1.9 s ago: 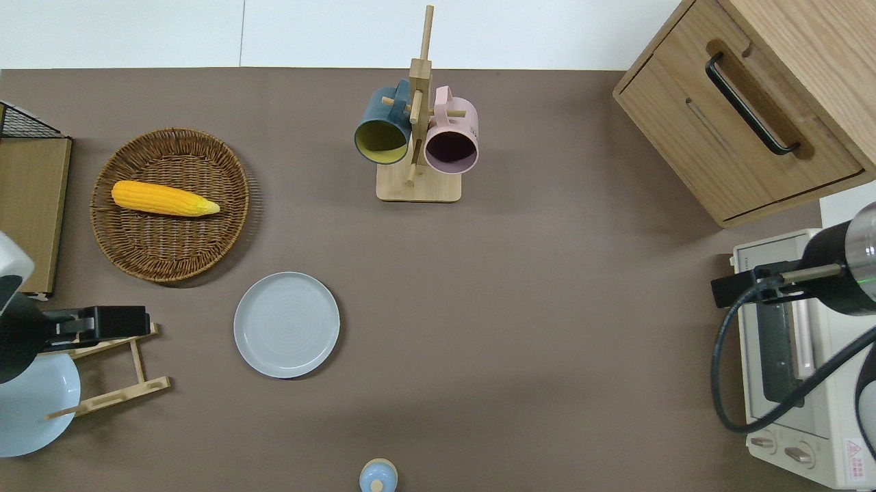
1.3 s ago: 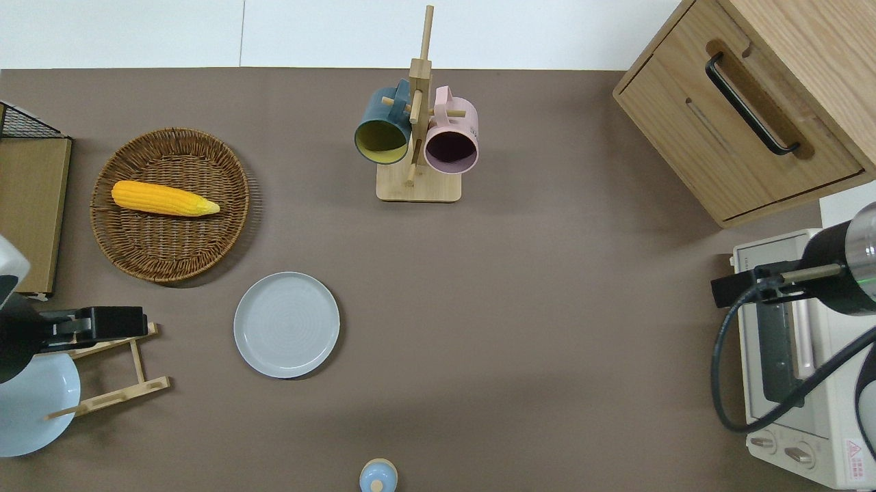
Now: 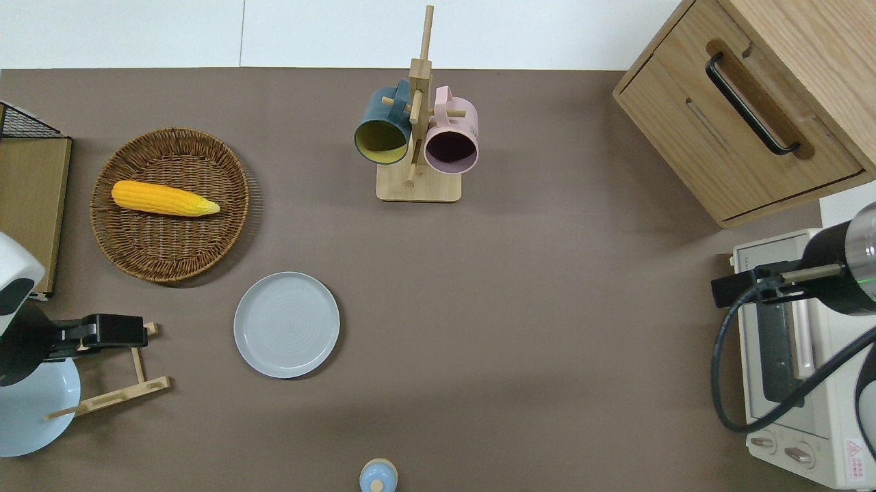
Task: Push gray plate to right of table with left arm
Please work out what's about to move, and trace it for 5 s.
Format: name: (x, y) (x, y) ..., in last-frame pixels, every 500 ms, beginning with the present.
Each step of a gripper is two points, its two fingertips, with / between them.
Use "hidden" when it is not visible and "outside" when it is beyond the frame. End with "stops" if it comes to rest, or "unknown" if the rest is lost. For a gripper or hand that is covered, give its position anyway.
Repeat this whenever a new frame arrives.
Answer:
gray plate: (286, 324) (286, 324) (286, 324) (286, 324) (286, 324) (286, 324) (286, 324) (300, 327) (331, 333) (368, 331) (405, 330)
robot's left gripper: (155, 342)/(81, 355) (199, 337)/(137, 348) (225, 335)/(171, 345) (247, 341)/(198, 350) (251, 342)/(207, 350) (255, 344)/(213, 352) (252, 344)/(228, 349) (256, 345)/(252, 345) (280, 345)/(278, 345) (322, 347)/(321, 347) (370, 349)/(368, 350)

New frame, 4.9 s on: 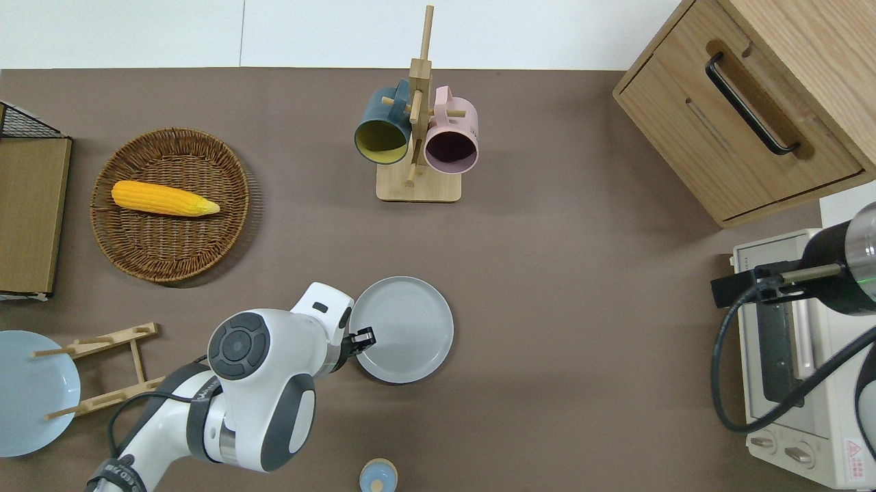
gray plate: (401, 329) (433, 332) (465, 335) (489, 336) (512, 340) (524, 345) stops
robot's left gripper: (363, 349)/(362, 350) (397, 357)/(396, 357) (422, 359)/(421, 360) (447, 361)/(446, 361) (472, 366)/(471, 367) (485, 371)/(481, 373) (490, 374)/(452, 391) (484, 369)/(438, 389) (440, 357)/(388, 370) (367, 339)/(313, 347) (296, 334)/(238, 337)

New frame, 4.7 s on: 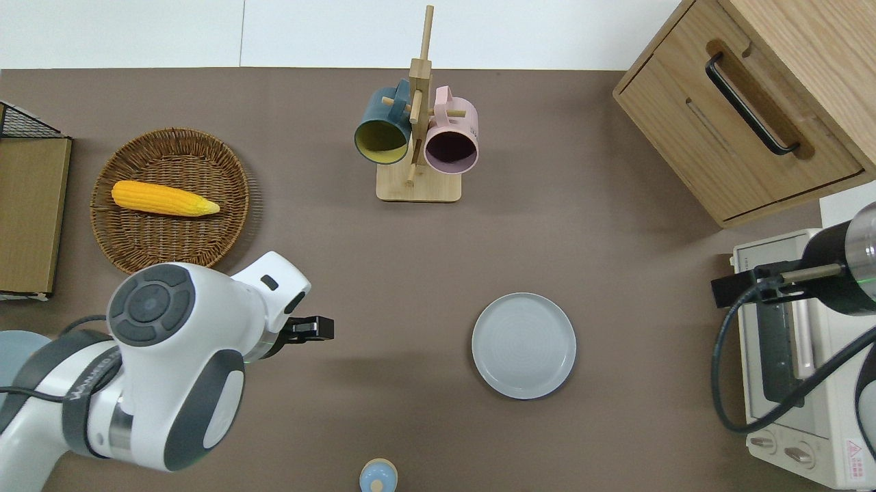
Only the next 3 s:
robot's left gripper: (332, 335)/(277, 341) (264, 334)/(205, 335) (178, 337)/(109, 336) (152, 358)/(78, 355) stops

